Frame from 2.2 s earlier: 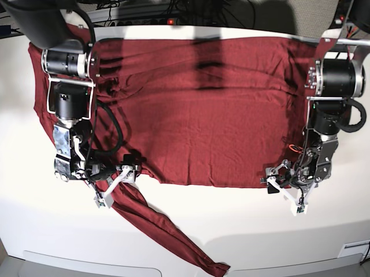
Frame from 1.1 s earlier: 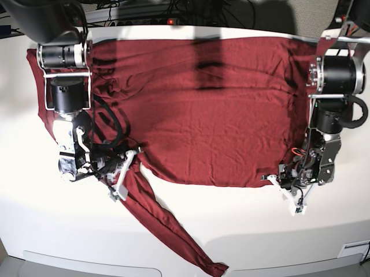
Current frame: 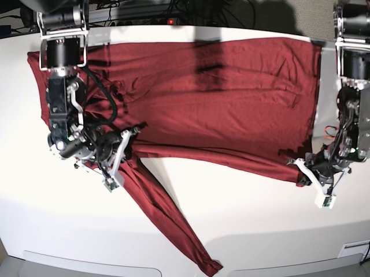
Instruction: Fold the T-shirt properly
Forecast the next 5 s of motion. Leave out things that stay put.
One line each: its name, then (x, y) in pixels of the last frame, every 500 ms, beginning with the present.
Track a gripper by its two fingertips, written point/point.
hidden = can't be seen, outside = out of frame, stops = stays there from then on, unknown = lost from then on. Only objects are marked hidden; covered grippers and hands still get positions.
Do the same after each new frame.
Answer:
dark red long-sleeved T-shirt: (178, 107) (176, 102) (175, 97) (173, 93) stops
robot's left gripper: (299, 180)/(298, 180) (304, 163)/(303, 162) (305, 140)/(303, 140) (307, 113)/(306, 113) (306, 101)/(305, 100) (309, 97)/(304, 94) (314, 114)/(304, 109) (286, 182)/(276, 178) (252, 184)/(242, 180) (253, 178)/(244, 175) (253, 178)/(244, 175)
robot's right gripper: (131, 159)/(130, 159) (119, 157)/(118, 158) (120, 136)/(118, 136) (110, 124)/(109, 125) (115, 105)/(114, 105) (119, 89)/(106, 99) (128, 113)/(110, 126) (124, 167)/(106, 173) (158, 208)/(142, 210) (166, 182)/(150, 184) (180, 154)/(168, 159)

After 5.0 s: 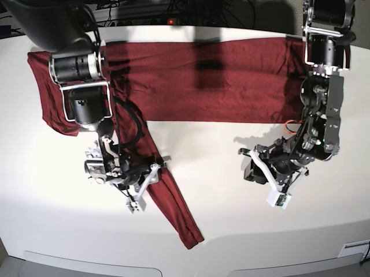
robot's left gripper: (253, 178)/(244, 175) (261, 178)/(252, 175) (262, 178)/(253, 175) (244, 184)/(235, 180) (219, 183)/(210, 179) (218, 173)/(215, 171) (265, 176)/(265, 175) (299, 170)/(298, 169) (297, 169)/(297, 169) (297, 169)/(297, 169) (287, 197)/(276, 194)
robot's right gripper: (180, 154)/(168, 159) (210, 120)/(201, 129) (225, 98)/(218, 108) (167, 201)/(154, 208) (124, 209)/(111, 211) (124, 208)/(111, 210) (147, 181)/(134, 186) (180, 152)/(168, 160) (170, 144)/(159, 153) (148, 152)/(147, 152) (146, 151)/(146, 152)

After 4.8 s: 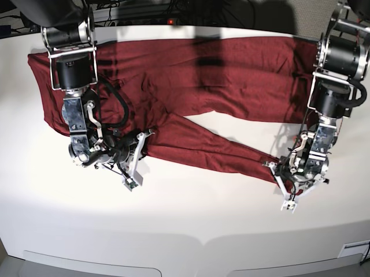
robot's left gripper: (291, 182)/(281, 178) (270, 204)/(261, 196) (269, 205)/(270, 193) (284, 185)/(284, 174) (312, 171)/(312, 161) (310, 163)/(310, 163) (334, 204)/(334, 204) (281, 207)/(281, 207) (238, 208)/(231, 202) (250, 181)/(240, 172) (241, 193)/(230, 185)
robot's right gripper: (147, 152)/(146, 152) (146, 151)/(146, 151) (146, 149)/(146, 150) (148, 148)/(147, 148) (150, 149)/(149, 149) (150, 149)/(149, 149) (150, 160)/(149, 160) stops

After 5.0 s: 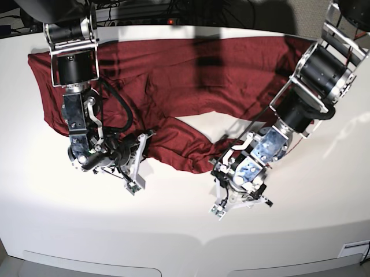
dark red long-sleeved T-shirt: (173, 95) (173, 95) (173, 95) (173, 95) (173, 96) (173, 96) (174, 96) (175, 94) (174, 92) (173, 90) (171, 87)
robot's left gripper: (241, 193)/(230, 185) (235, 187)/(225, 178) (240, 187)/(228, 180) (248, 185)/(237, 178) (250, 181)/(249, 180) (254, 196)/(253, 196) (290, 204)/(290, 203) (303, 194)/(303, 194) (309, 182)/(309, 182) (328, 164)/(328, 164) (316, 147)/(316, 147)
robot's right gripper: (149, 158)/(148, 159) (148, 158)/(148, 158) (151, 158)/(151, 158) (151, 158)/(151, 158) (152, 160)/(152, 161) (151, 173)/(150, 174) (150, 181)/(150, 181) (133, 158)/(132, 159) (119, 156)/(119, 157) (99, 149)/(98, 149) (90, 141)/(90, 142)

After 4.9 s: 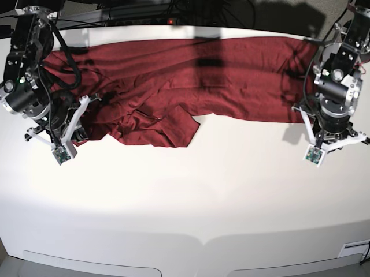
robot's left gripper: (324, 150)/(323, 150) (245, 143)/(239, 139) (211, 132)/(203, 127) (188, 124)/(181, 119) (202, 139)/(201, 139) (250, 154)/(250, 153) (262, 166)/(255, 161) (231, 171)/(222, 165) (215, 143)/(205, 131) (230, 146)/(221, 135) (233, 139)/(231, 137)
robot's right gripper: (89, 141)/(89, 141) (90, 138)/(89, 139) (91, 127)/(90, 128) stops

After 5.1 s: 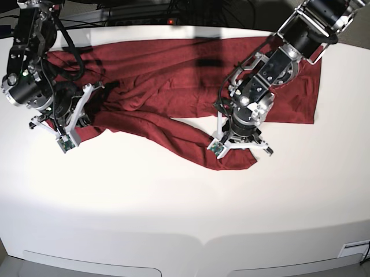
dark red long-sleeved T-shirt: (175, 90) (175, 89) (175, 89) (176, 88) (176, 85) (176, 81) (176, 81) (176, 81) (178, 90) (181, 104) (184, 119)
robot's left gripper: (231, 138)/(230, 138) (252, 146)/(251, 145) (266, 169)/(265, 168) (280, 170)/(280, 169) (298, 143)/(297, 142) (303, 115)/(303, 114) (298, 95)/(297, 95) (301, 98)/(294, 92) (286, 108)/(276, 102) (268, 97)/(259, 92) (272, 129)/(265, 124)
robot's right gripper: (91, 126)/(90, 127) (92, 128)/(91, 129) (92, 130)/(92, 131) (92, 131)/(91, 131) (91, 113)/(90, 114) (86, 96)/(85, 97) (82, 87)/(81, 88) (88, 82)/(81, 88) (103, 98)/(96, 103) (105, 96)/(98, 99) (106, 114)/(100, 115)

